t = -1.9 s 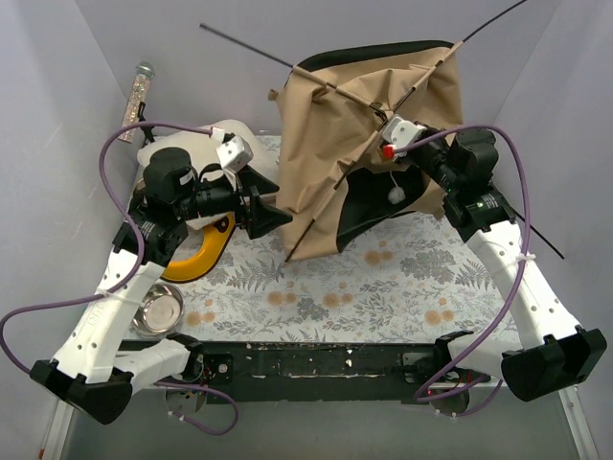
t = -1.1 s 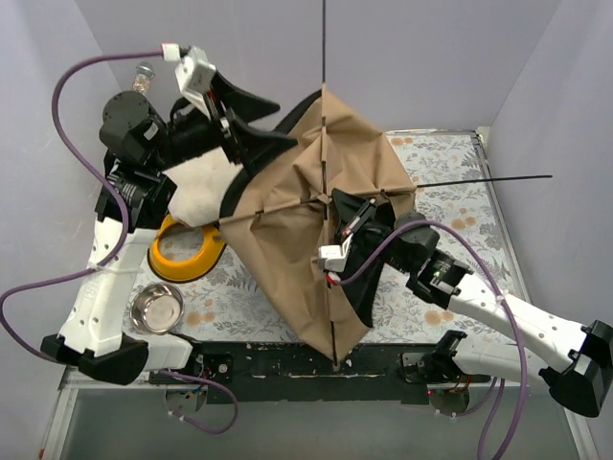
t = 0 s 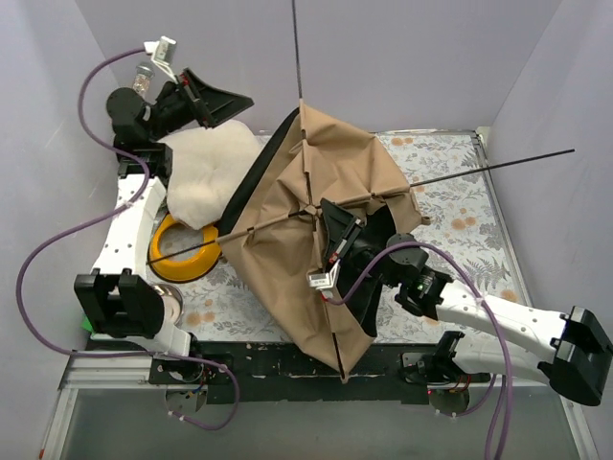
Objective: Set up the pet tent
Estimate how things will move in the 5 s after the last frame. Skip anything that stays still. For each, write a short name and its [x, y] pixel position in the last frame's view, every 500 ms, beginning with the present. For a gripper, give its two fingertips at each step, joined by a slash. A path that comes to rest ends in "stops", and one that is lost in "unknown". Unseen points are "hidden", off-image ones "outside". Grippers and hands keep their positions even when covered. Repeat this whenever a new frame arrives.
tan and black pet tent with poles: [316, 230] [307, 226] [290, 245] [293, 235] [297, 223] [299, 193] [313, 172] [341, 180] [345, 183] [348, 186] [350, 196]
robot's left gripper: [246, 96]/[251, 97] [223, 99]/[221, 88] [268, 98]/[266, 92] [268, 129]/[267, 119] [276, 129]/[276, 128] [274, 92]/[274, 93] [280, 68]/[280, 69] [311, 118]/[310, 122] [312, 149]/[311, 153] [312, 179]/[310, 183] [310, 208]/[308, 212]
robot's right gripper: [320, 201]/[320, 201] [316, 207]/[316, 207] [297, 228]/[297, 228] [297, 223]/[297, 223] [301, 222]/[301, 222] [335, 203]/[336, 198] [340, 173]/[357, 137] [302, 154]/[325, 108] [331, 128]/[365, 86] [315, 164]/[336, 127] [315, 195]/[329, 164]

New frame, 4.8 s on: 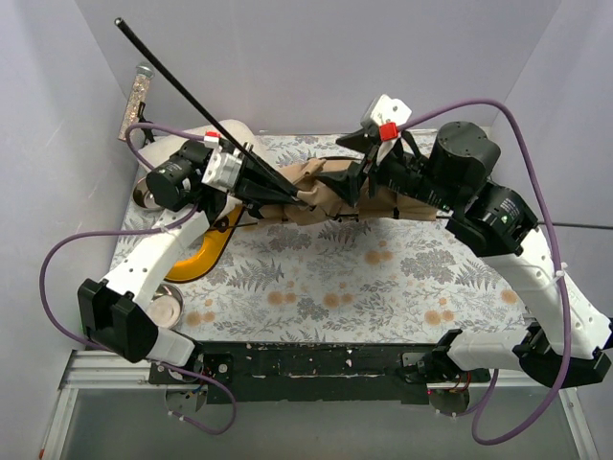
tan and black pet tent with poles: [350, 192] [350, 202] [347, 206] [358, 197] [362, 192] [362, 189] [365, 184] [366, 182] [366, 183] [360, 203] [353, 209]
robot's left gripper: [310, 198]/[308, 202] [311, 216]/[309, 220] [301, 188]/[287, 229] [274, 175]/[265, 233] [228, 131]/[226, 214] [222, 123]/[207, 194] [245, 157]/[227, 219] [245, 172]/[236, 200] [236, 165]/[235, 170] [292, 164]/[291, 166] [306, 212]/[306, 212]
robot's right gripper: [316, 173]/[334, 142] [310, 203]/[318, 177] [316, 182]/[316, 182] [339, 161]/[339, 161] [349, 154]/[349, 154] [342, 152]/[342, 152] [334, 147]/[334, 147] [333, 144]/[333, 144] [331, 146]/[331, 146] [324, 181]/[324, 181] [330, 209]/[330, 209]

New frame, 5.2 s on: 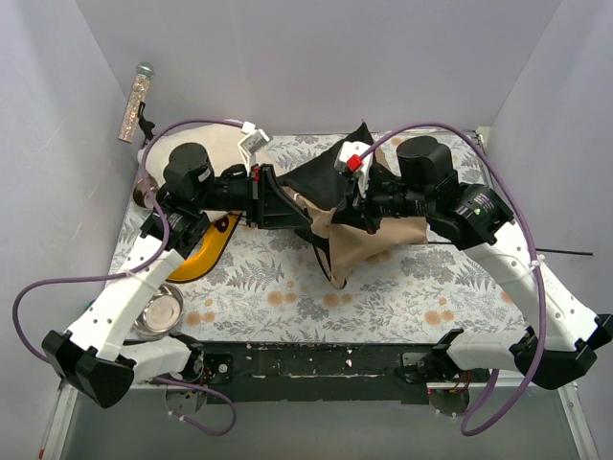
tan and black pet tent with poles: [351, 203] [347, 194] [346, 191] [343, 196] [339, 211] [334, 211] [335, 209] [334, 208] [333, 207] [337, 206] [346, 201]
robot's left gripper: [312, 223]/[312, 224] [321, 236]/[321, 237] [323, 242]/[323, 242] [325, 244]/[326, 244] [314, 253]/[314, 253] [292, 176]/[282, 210] [349, 181]/[324, 220] [342, 196]/[314, 234] [348, 208]/[323, 239] [343, 230]/[341, 233] [323, 206]/[322, 207]
robot's right gripper: [330, 214]/[330, 214] [328, 215]/[328, 215] [328, 214]/[328, 214] [329, 215]/[329, 215] [334, 172]/[334, 172] [339, 175]/[339, 175] [332, 173]/[332, 173] [332, 171]/[332, 171] [331, 171]/[331, 171] [329, 172]/[329, 172] [324, 190]/[324, 190]

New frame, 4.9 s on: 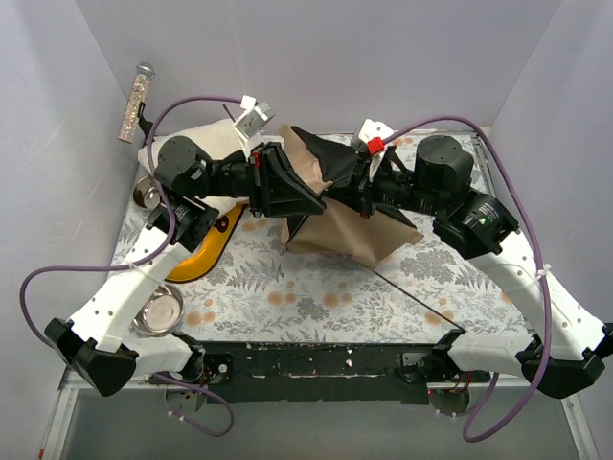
tan and black pet tent with poles: [345, 199] [354, 209] [353, 207] [352, 205] [352, 203] [352, 202] [352, 201] [352, 203] [352, 205] [350, 209] [347, 209]
robot's left gripper: [325, 206]/[324, 208] [312, 216]/[312, 216] [311, 228]/[311, 229] [318, 239]/[318, 240] [316, 245]/[317, 246] [314, 245]/[314, 246] [315, 245]/[315, 245] [316, 246]/[316, 246] [319, 247]/[319, 247] [321, 245]/[321, 245] [324, 234]/[324, 234]
robot's right gripper: [324, 187]/[324, 187] [322, 204]/[322, 204] [322, 211]/[322, 211] [320, 214]/[320, 214] [321, 218]/[321, 218] stops

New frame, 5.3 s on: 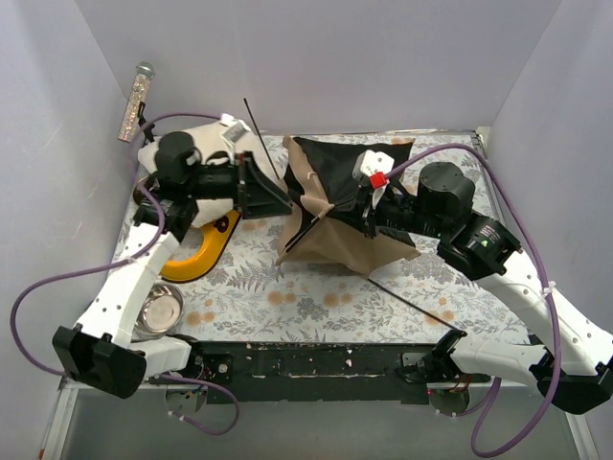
tan and black pet tent with poles: [348, 205] [337, 214] [328, 216] [328, 191] [328, 165] [321, 109] [302, 127] [288, 130] [285, 134] [303, 152] [344, 148]
robot's left gripper: [291, 199]/[293, 209] [266, 209]/[272, 237] [262, 228]/[264, 264] [277, 232]/[277, 234] [276, 160]/[278, 160] [270, 79]/[271, 78] [264, 67]/[264, 65] [255, 68]/[255, 66] [254, 77]/[254, 74] [217, 106]/[228, 87] [203, 125]/[225, 112]
robot's right gripper: [326, 209]/[326, 209] [330, 186]/[330, 186] [329, 184]/[329, 184] [309, 164]/[311, 162] [324, 131]/[356, 91] [371, 204]/[393, 170] [337, 215]/[354, 188] [323, 210]/[338, 191] [323, 200]/[323, 200] [366, 177]/[366, 177] [399, 179]/[399, 179]

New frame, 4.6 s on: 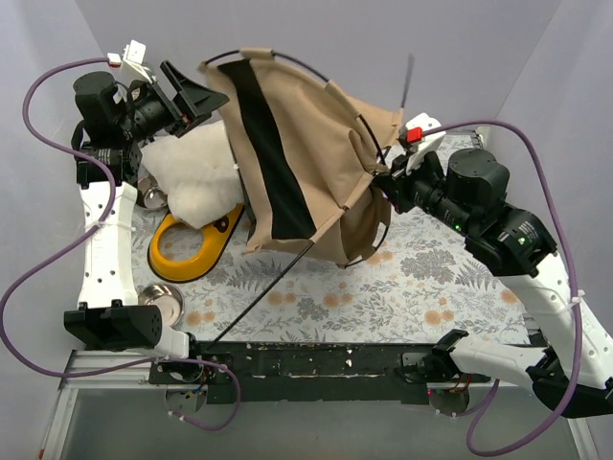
tan and black pet tent with poles: [308, 158] [356, 144] [358, 175] [359, 199] [359, 199] [359, 199] [353, 198] [328, 211] stops
robot's left gripper: [211, 111]/[227, 95] [201, 130]/[224, 116] [200, 166]/[225, 149] [168, 156]/[192, 136] [177, 167]/[197, 154] [163, 184]/[177, 168] [149, 199]/[158, 189] [146, 229]/[161, 228] [213, 221]/[219, 238] [202, 171]/[209, 187] [239, 179]/[242, 203]
robot's right gripper: [376, 176]/[376, 176] [402, 173]/[402, 173] [371, 175]/[375, 174] [350, 187]/[375, 168] [290, 182]/[299, 141] [258, 208]/[252, 173] [238, 186]/[238, 186] [185, 190]/[185, 190] [190, 168]/[190, 168] [190, 158]/[190, 158] [189, 155]/[189, 155]

